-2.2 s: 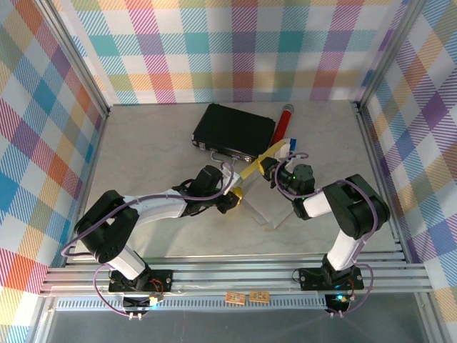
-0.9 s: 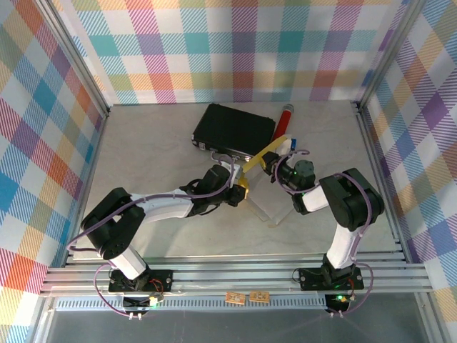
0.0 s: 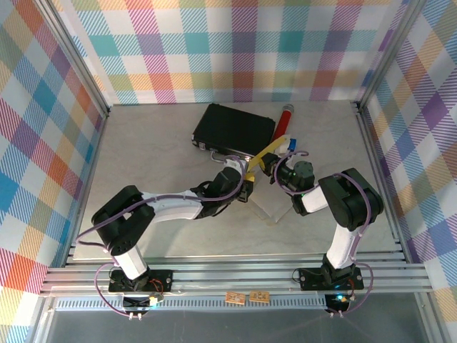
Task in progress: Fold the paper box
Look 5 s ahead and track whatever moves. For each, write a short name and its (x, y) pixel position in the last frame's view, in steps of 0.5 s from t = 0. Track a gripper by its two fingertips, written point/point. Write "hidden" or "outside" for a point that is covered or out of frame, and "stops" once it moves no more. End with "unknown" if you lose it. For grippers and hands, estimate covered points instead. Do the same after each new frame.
yellow and white paper box: (271, 179) (272, 179) (272, 180) (271, 181) (272, 182) (273, 182) (276, 183) (277, 184) (275, 183) (265, 179) (255, 175)
robot's left gripper: (246, 182)/(250, 183) (245, 177)/(254, 179) (229, 188)/(242, 190) (231, 188)/(244, 190) (232, 188)/(246, 190) (237, 183)/(251, 185) (241, 180)/(249, 181) (242, 178)/(247, 179) (241, 177)/(243, 177) (236, 176)/(237, 176) (221, 168)/(222, 169)
robot's right gripper: (258, 156)/(258, 156) (260, 155)/(260, 155) (259, 156)/(259, 156) (259, 156)/(259, 157) (260, 157)/(260, 157) (260, 157)/(260, 157) (262, 158)/(262, 159) (265, 157)/(264, 157) (266, 157)/(265, 161) (269, 154)/(268, 162) (286, 142)/(285, 152)

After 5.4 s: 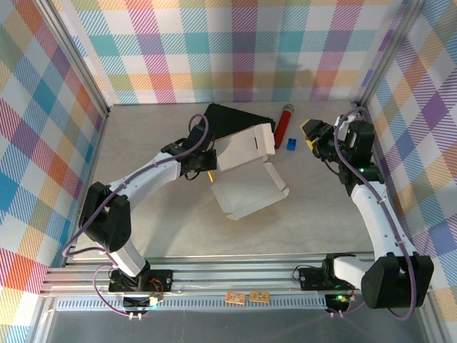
yellow and white paper box: (247, 172) (245, 178) (246, 184) (247, 188) (247, 188) (241, 190) (242, 195) (242, 195) (242, 194) stops
robot's left gripper: (208, 162)/(209, 162) (207, 164)/(208, 164) (210, 167)/(211, 167) (213, 170)/(214, 170) (213, 171)/(214, 171) (210, 169)/(210, 169) (216, 182)/(216, 182) (219, 179)/(220, 179) (216, 182)/(219, 182) (212, 183)/(217, 183) (214, 184)/(214, 184)
robot's right gripper: (302, 125)/(305, 135) (300, 131)/(306, 140) (277, 153)/(289, 159) (277, 166)/(288, 168) (278, 162)/(278, 162) (273, 163)/(274, 163) (272, 170)/(273, 170) (271, 167)/(271, 167) (272, 168)/(272, 168) stops

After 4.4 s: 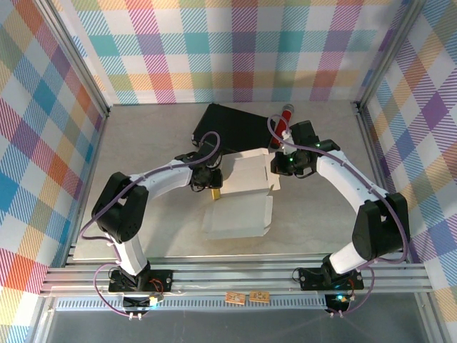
yellow and white paper box: (241, 193) (239, 193) (239, 194) (235, 193) (227, 190) (222, 187) (221, 184) (221, 182) (220, 181) (219, 182) (216, 183)
robot's left gripper: (213, 183)/(218, 183) (214, 184)/(214, 184) (212, 183)/(212, 183) (209, 182)/(209, 182) (198, 170)/(199, 170) (187, 168)/(187, 168) (187, 163)/(188, 163) (188, 163)/(188, 163) (188, 163)/(188, 163) stops
robot's right gripper: (272, 169)/(273, 169) (272, 170)/(273, 170) (271, 169)/(272, 170) (269, 169)/(274, 170) (272, 138)/(281, 146) (266, 133)/(271, 143) (251, 135)/(254, 147) (240, 134)/(242, 146) (239, 139)/(240, 147) (239, 145)/(240, 148) (240, 156)/(240, 157)

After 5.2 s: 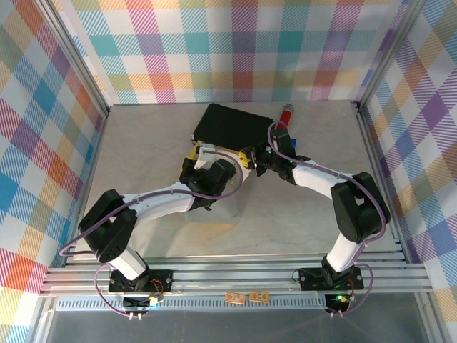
yellow and white paper box: (215, 184) (223, 173) (224, 173) (227, 175) (229, 177) (230, 179) (230, 180) (231, 182) (232, 183) stops
robot's left gripper: (188, 158)/(188, 158) (199, 151)/(199, 151) (200, 153)/(200, 153) (200, 154)/(200, 154) (196, 155)/(206, 156) (180, 158)/(203, 149) (188, 166)/(198, 151) (193, 171)/(199, 161) (195, 175)/(199, 169) (197, 176)/(200, 172) (196, 180)/(199, 175)
robot's right gripper: (239, 155)/(240, 159) (240, 148)/(242, 158) (239, 143)/(242, 155) (234, 134)/(236, 144) (230, 141)/(230, 141) (226, 145)/(226, 145) (223, 147)/(223, 148) (221, 152)/(222, 152) (221, 156)/(221, 156) (222, 159)/(222, 159) (221, 160)/(221, 161)

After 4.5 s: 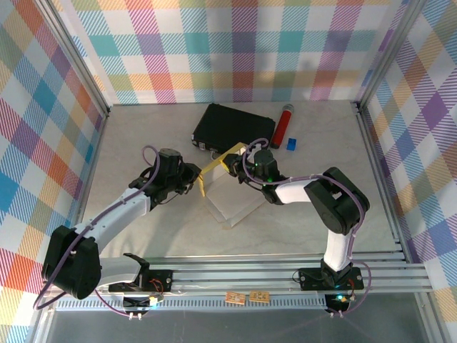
robot's left gripper: (197, 176)/(200, 172) (196, 179)/(199, 175) (195, 183)/(200, 175) (199, 183)/(202, 177) (200, 183)/(202, 179) (199, 185)/(201, 181) (194, 189)/(201, 181) (195, 197)/(204, 193) (194, 198)/(206, 197) (201, 188)/(202, 188) (198, 183)/(198, 183)
robot's right gripper: (222, 159)/(222, 159) (221, 160)/(221, 161) (221, 161)/(221, 161) (220, 161)/(221, 161) (220, 161)/(220, 161) (220, 161)/(220, 161) (219, 161)/(219, 161) (219, 160)/(219, 161) (219, 160)/(219, 161) (221, 159)/(221, 159) (225, 154)/(229, 165)

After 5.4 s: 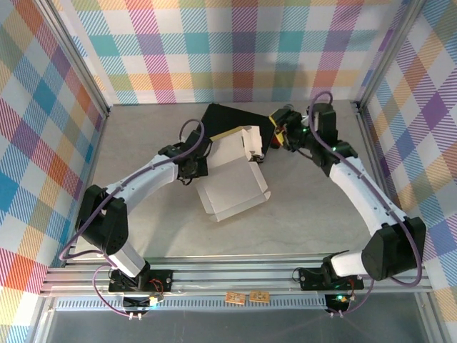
yellow and white paper box: (231, 174) (243, 175) (246, 177) (249, 178) (251, 179) (251, 177) (250, 175) (253, 172) stops
robot's left gripper: (196, 170)/(196, 170) (206, 168)/(206, 168) (211, 173)/(211, 173) (213, 172)/(214, 172) (214, 173)/(214, 173) (213, 170)/(214, 170) (214, 168)/(214, 168) (214, 167)/(215, 167) (217, 168)/(217, 168) stops
robot's right gripper: (270, 118)/(275, 131) (268, 128)/(274, 137) (298, 135)/(303, 139) (279, 156)/(289, 156) (281, 152)/(282, 152) (277, 150)/(277, 149) (272, 145)/(273, 145) (260, 137)/(278, 133) (301, 116)/(304, 120) (286, 130)/(286, 133) (277, 138)/(278, 140)

